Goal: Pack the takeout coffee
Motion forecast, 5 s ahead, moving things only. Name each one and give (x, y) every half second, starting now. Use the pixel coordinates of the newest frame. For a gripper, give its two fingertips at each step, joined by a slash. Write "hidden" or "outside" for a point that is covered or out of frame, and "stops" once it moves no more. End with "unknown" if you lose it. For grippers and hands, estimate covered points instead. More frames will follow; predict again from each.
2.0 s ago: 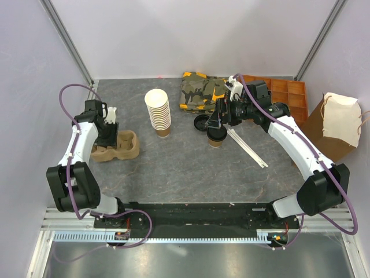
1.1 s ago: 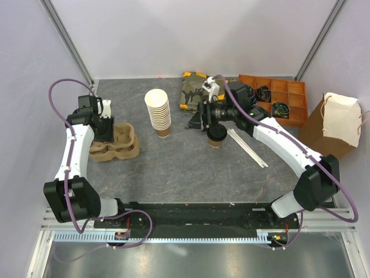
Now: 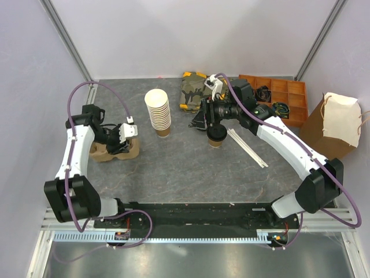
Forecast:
robot's left gripper: (129, 144)/(129, 151) (131, 148)/(132, 153) (131, 149)/(131, 150) (130, 147)/(130, 148) (130, 146)/(130, 146) (130, 147)/(130, 147) (127, 143)/(127, 143) (125, 142)/(125, 142) (123, 140)/(123, 141) (121, 139)/(121, 139) (119, 138)/(119, 138)
robot's right gripper: (189, 125)/(196, 121) (190, 125)/(198, 121) (191, 125)/(198, 121) (190, 127)/(196, 125) (166, 142)/(170, 142) (145, 150)/(149, 149) (140, 146)/(144, 145) (134, 149)/(140, 147) (133, 148)/(138, 146) (132, 148)/(137, 146) (127, 148)/(136, 145)

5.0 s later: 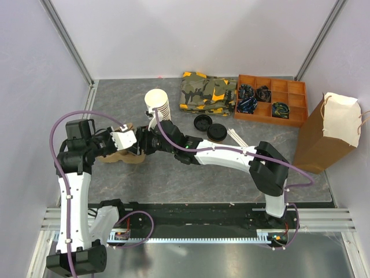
brown pulp cup carrier: (117, 141) (118, 143) (118, 143) (118, 142) (118, 141) (118, 140) (116, 135) (115, 129) (119, 129) (120, 130) (120, 132)
robot's left gripper: (119, 138)/(119, 138) (123, 141)/(123, 141) (127, 142)/(127, 142) (127, 141)/(127, 141) (125, 140)/(125, 140) (124, 139)/(124, 139) (121, 133)/(121, 133) (118, 127)/(118, 127) (123, 128)/(123, 128) (124, 129)/(124, 129) (125, 131)/(125, 131)
robot's right gripper: (127, 148)/(136, 145) (132, 139)/(141, 138) (135, 141)/(142, 140) (136, 144)/(143, 143) (138, 144)/(143, 143) (141, 125)/(148, 125) (134, 135)/(143, 135) (136, 130)/(145, 131) (134, 128)/(144, 129) (133, 133)/(144, 135) (132, 131)/(142, 134)

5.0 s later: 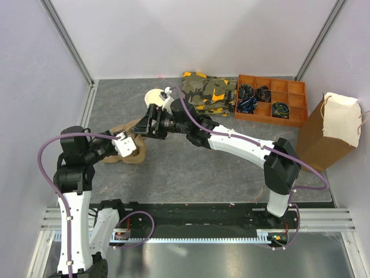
brown pulp cup carrier: (120, 132) (121, 132) (123, 131) (126, 131) (123, 117) (118, 107) (111, 108) (109, 109) (108, 109) (101, 103) (99, 102)
brown pulp cup carrier: (121, 145) (127, 144) (141, 143) (158, 145) (155, 143) (158, 147) (159, 140) (169, 121) (172, 116) (174, 113) (179, 106)
brown pulp cup carrier: (121, 149) (121, 150) (120, 150) (131, 150) (135, 150) stops
robot's left gripper: (125, 131)/(125, 131) (124, 130)/(124, 130) (121, 127)/(121, 127) (117, 123)/(117, 123) (114, 124)/(114, 124) (107, 122)/(107, 122) (97, 106)/(112, 114) (87, 106)/(100, 107) (95, 115)/(104, 114) (99, 112)/(99, 112) (87, 104)/(87, 104)
robot's right gripper: (132, 131)/(142, 134) (145, 139)/(153, 140) (158, 142)/(158, 142) (181, 140)/(181, 140) (178, 140)/(178, 140) (180, 141)/(180, 141) (182, 136)/(182, 136) (193, 119)/(193, 119) (197, 115)/(197, 115) (198, 111)/(198, 111) (206, 107)/(206, 107)

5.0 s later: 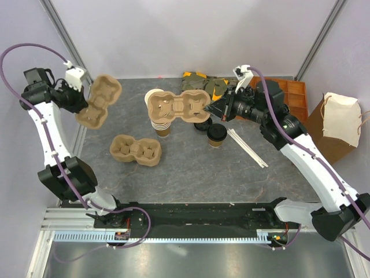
brown pulp cup carrier: (99, 101) (112, 139) (134, 150) (134, 150) (135, 150) (135, 150) (130, 144) (119, 117) (114, 103) stops
brown pulp cup carrier: (179, 107) (186, 101) (188, 99) (187, 99) (188, 99) (188, 99) (188, 99) (190, 99) (196, 102) (209, 99) (208, 107)
brown pulp cup carrier: (135, 150) (135, 150) (135, 150) (135, 150) (135, 150) (135, 150) (130, 145) (119, 118) (114, 104) stops
robot's left gripper: (87, 104)/(87, 104) (103, 133)/(103, 133) (128, 138)/(128, 138) (129, 123)/(128, 138) (137, 146)/(136, 167) (139, 141)/(137, 160) (136, 142)/(134, 157) (117, 111)/(120, 124) (111, 95)/(119, 109) (86, 71)/(109, 83) (163, 111)/(171, 122)
robot's right gripper: (206, 107)/(206, 107) (213, 103)/(213, 103) (214, 102)/(214, 102) (213, 102)/(213, 102) (214, 102)/(214, 102) (215, 102)/(215, 102) (215, 102)/(215, 102) (215, 101)/(215, 101) (220, 104)/(220, 104) (235, 105)/(235, 105) (235, 114)/(235, 114)

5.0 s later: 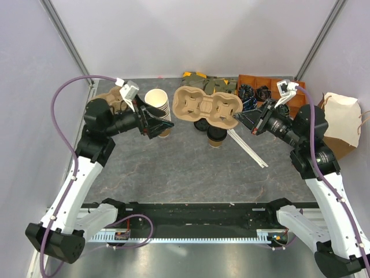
brown pulp cup carrier: (208, 107) (208, 112) (208, 114) (209, 114) (209, 115) (209, 115) (209, 115) (207, 111) (195, 90) (185, 79) (182, 78)
brown paper bag: (328, 133) (328, 133) (328, 133) (328, 133) (328, 133) (328, 133) (321, 127) (283, 122) (242, 136) (223, 150) (221, 159)
robot's left gripper: (165, 112)/(173, 123) (177, 108)/(182, 114) (182, 109)/(182, 109) (182, 105)/(182, 105) (183, 105)/(183, 105) (183, 104)/(183, 104) (182, 104)/(182, 104) (182, 105)/(182, 105) (167, 80)/(167, 80) (154, 76)/(154, 76) (154, 77)/(154, 77)
robot's right gripper: (235, 114)/(235, 114) (237, 118)/(237, 118) (238, 120)/(241, 118) (280, 99)/(299, 105) (320, 104)/(346, 116) (327, 127)/(345, 135) (324, 125)/(324, 125) (306, 127)/(306, 127) (268, 148)/(268, 148) (253, 160)/(253, 160) (248, 167)/(248, 167)

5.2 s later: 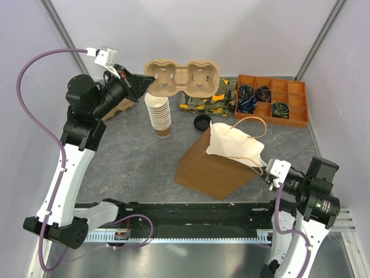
brown pulp cup carrier: (182, 78) (181, 79) (182, 80) (181, 81) (181, 83) (180, 86) (178, 96) (177, 107) (177, 111) (179, 113) (181, 112)
brown paper bag: (221, 161) (229, 152) (234, 158) (234, 159) (234, 159) (234, 159) (234, 159) (234, 159) (234, 159) (235, 158) (237, 152)
robot's left gripper: (154, 77)/(154, 77) (153, 77)/(153, 77) (154, 79)/(154, 79) (154, 79)/(154, 79) (154, 81)/(154, 81) (153, 83)/(153, 83) (152, 89)/(152, 89) (149, 104)/(149, 104) (150, 108)/(150, 108) (153, 109)/(153, 109) (155, 108)/(155, 108)
robot's right gripper: (250, 167)/(250, 167) (255, 162)/(255, 162) (254, 169)/(257, 161) (248, 179)/(261, 154) (263, 117)/(275, 103) (251, 77)/(265, 78) (270, 122)/(290, 116) (255, 137)/(271, 132) (252, 140)/(266, 135) (257, 139)/(267, 135) (261, 125)/(261, 125)

